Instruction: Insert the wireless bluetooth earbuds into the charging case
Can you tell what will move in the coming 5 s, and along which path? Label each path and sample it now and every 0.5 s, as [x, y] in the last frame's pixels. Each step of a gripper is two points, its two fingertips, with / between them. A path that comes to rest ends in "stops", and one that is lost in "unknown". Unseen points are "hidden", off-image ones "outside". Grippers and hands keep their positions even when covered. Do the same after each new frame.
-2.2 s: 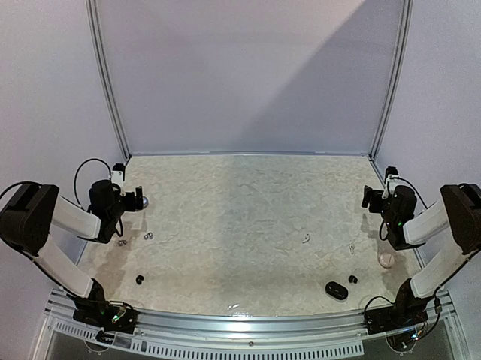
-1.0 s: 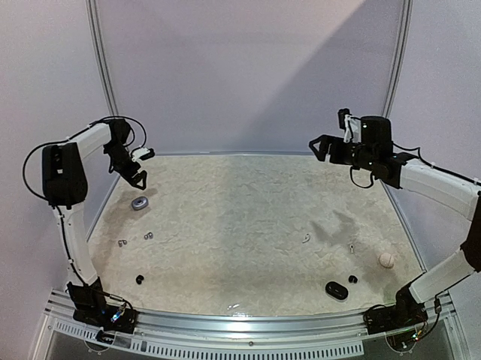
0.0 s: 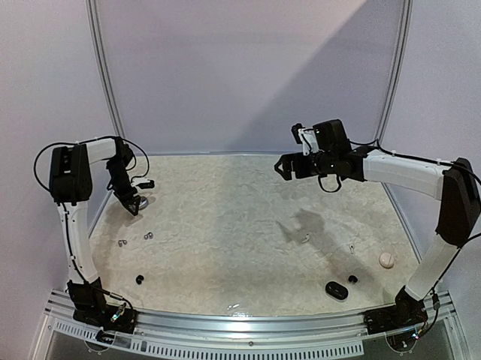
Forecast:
purple charging case: [140, 203] [140, 203] [141, 203] [161, 181] [195, 142] [214, 137] [214, 138] [215, 139] [220, 137] [206, 126] [205, 123]
robot's left gripper: [129, 207]/[136, 215] [131, 206]/[137, 213] [136, 204]/[141, 210] [151, 184]/[154, 192] [193, 126]/[193, 140] [214, 133]/[213, 148] [215, 134]/[214, 149] [212, 128]/[212, 158] [184, 136]/[181, 153] [194, 129]/[193, 138] [199, 124]/[198, 128]
robot's right gripper: [275, 168]/[299, 164] [276, 169]/[300, 165] [276, 170]/[300, 166] [275, 159]/[299, 159] [239, 141]/[257, 147] [226, 129]/[240, 137] [217, 137]/[225, 143] [218, 139]/[222, 141] [227, 133]/[231, 132] [213, 130]/[217, 126] [212, 127]/[215, 123]

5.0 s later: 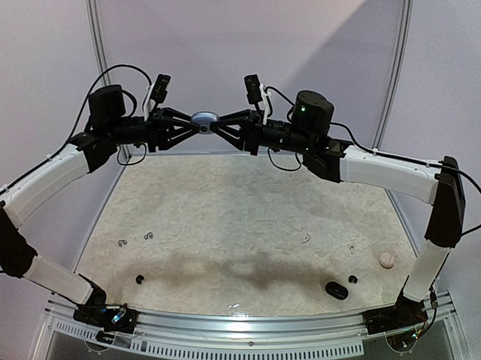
purple charging case: [205, 123] [204, 124] [206, 131] [206, 139] [207, 143] [207, 143] [207, 142] [208, 138] [210, 126] [209, 113] [209, 106]
robot's left gripper: [199, 124]/[198, 129] [200, 125]/[198, 129] [201, 132]/[201, 137] [201, 144]/[200, 151] [202, 144]/[201, 151] [203, 146]/[202, 152] [204, 143]/[202, 152] [204, 144]/[202, 150] [204, 119]/[203, 123] [204, 110]/[203, 115] [205, 111]/[204, 115]
robot's right gripper: [212, 126]/[215, 122] [211, 125]/[213, 121] [208, 131]/[216, 122] [208, 128]/[216, 121] [209, 136]/[214, 130] [210, 136]/[212, 133] [210, 134]/[212, 131] [208, 135]/[214, 128] [231, 128]/[242, 118] [222, 127]/[228, 122] [217, 123]/[221, 117]

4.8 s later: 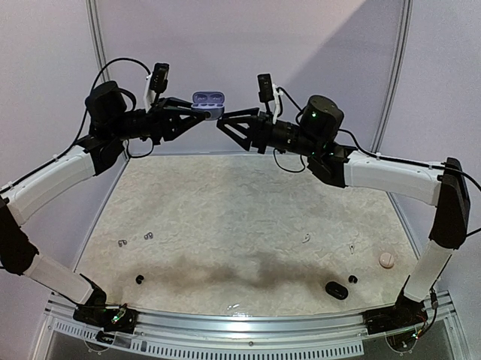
purple charging case: [208, 106] [209, 107] [210, 109] [210, 110] [210, 111] [212, 114] [217, 113] [219, 114] stops
robot's left gripper: [205, 110]/[203, 115] [206, 111]/[204, 116] [206, 113]/[205, 117] [206, 114]/[205, 119] [207, 117]/[205, 123] [209, 118]/[204, 135] [191, 131]/[190, 147] [134, 170]/[143, 178] [111, 222]/[120, 226] [116, 234]/[122, 236] [118, 241]/[123, 242]

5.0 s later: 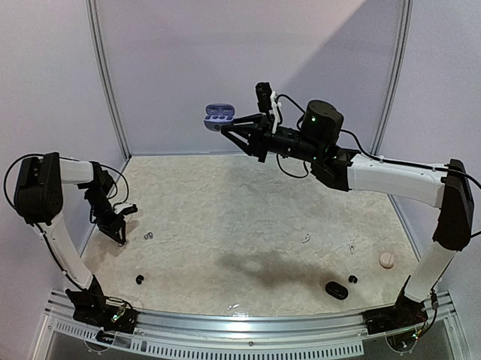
purple charging case: [219, 118] [219, 120] [220, 120] [219, 122] [216, 129] [206, 155] [202, 168] [199, 173] stops
silver-purple clip earbud: [123, 243] [121, 247] [121, 249] [120, 241] [124, 215] [153, 160] [175, 155] [185, 164] [187, 174] [189, 177] [189, 178]
robot's left gripper: [118, 241]/[123, 243] [120, 246]/[123, 247] [119, 247]/[122, 248] [120, 246]/[120, 246] [121, 213]/[121, 213] [151, 156]/[151, 157] [173, 151]/[173, 152] [185, 162]/[185, 163] [186, 172]/[186, 172] [188, 175]/[188, 176] [188, 174]/[188, 177]
robot's right gripper: [224, 129]/[228, 124] [224, 131]/[228, 126] [225, 132]/[228, 127] [225, 132]/[228, 127] [222, 139]/[225, 134] [215, 165]/[216, 158] [209, 179]/[210, 172] [207, 186]/[208, 178] [204, 186]/[205, 178] stops

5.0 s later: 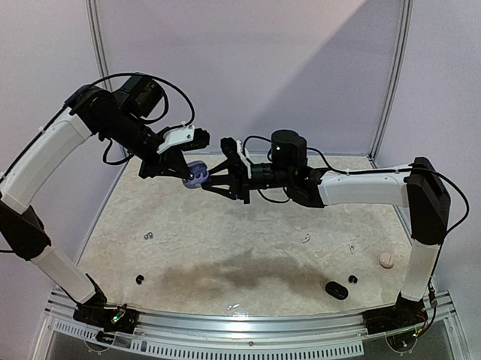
purple charging case: [195, 175] [195, 170] [195, 169] [200, 173] [205, 173] [206, 171] [207, 168] [208, 168] [215, 172] [231, 169] [241, 168]
silver-purple clip earbud: [189, 178] [190, 173] [189, 172] [193, 175] [198, 175] [200, 173] [201, 170] [202, 170] [208, 173] [224, 171] [235, 168]
silver-purple clip earbud: [149, 236] [149, 236] [149, 236] [149, 236] [149, 236] [149, 236] [149, 236] [152, 236] [170, 242] [197, 255] [204, 259]
robot's left gripper: [188, 174]/[188, 177] [187, 167]/[186, 178] [187, 153]/[186, 167] [156, 128]/[159, 142] [133, 220]/[139, 224] [137, 236]/[144, 240] [143, 236]/[147, 238] [147, 238]/[149, 239] [164, 243]/[166, 244] [193, 255]/[194, 257] [199, 256]/[203, 266]
robot's right gripper: [203, 186]/[204, 178] [203, 182]/[203, 174] [202, 182]/[203, 173] [208, 183]/[209, 175] [213, 182]/[215, 175] [214, 181]/[216, 173] [215, 179]/[217, 171] [215, 178]/[217, 171] [221, 182]/[223, 175] [236, 181]/[240, 174] [247, 179]/[251, 172]

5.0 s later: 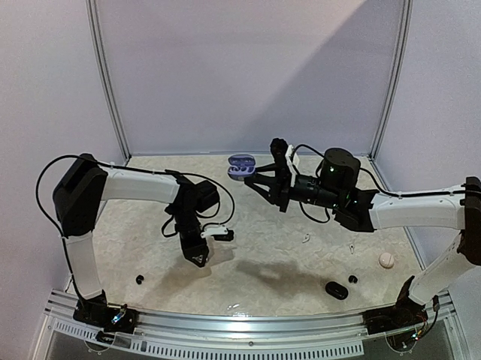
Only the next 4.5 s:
purple charging case: [241, 168] [243, 161] [215, 144] [182, 148] [175, 151] [174, 149] [152, 154] [142, 163] [140, 167] [139, 167]
silver-purple clip earbud: [234, 169] [236, 162] [206, 145] [173, 151] [165, 155] [163, 153] [146, 156] [137, 167] [134, 170] [134, 171]
robot's left gripper: [199, 256]/[203, 266] [188, 213]/[188, 230] [165, 176]/[165, 205] [168, 154]/[166, 178] [171, 157]/[170, 167] [169, 154]/[168, 163] [148, 159]/[152, 163] [135, 171]/[140, 175] stops
robot's right gripper: [247, 179]/[251, 172] [250, 175]/[254, 166] [220, 151]/[222, 141] [189, 166]/[190, 155] [183, 167]/[184, 157] [182, 166]/[185, 153] [193, 170]/[207, 164] [205, 232]/[219, 228] [205, 249]/[214, 246] [205, 255]/[210, 253]

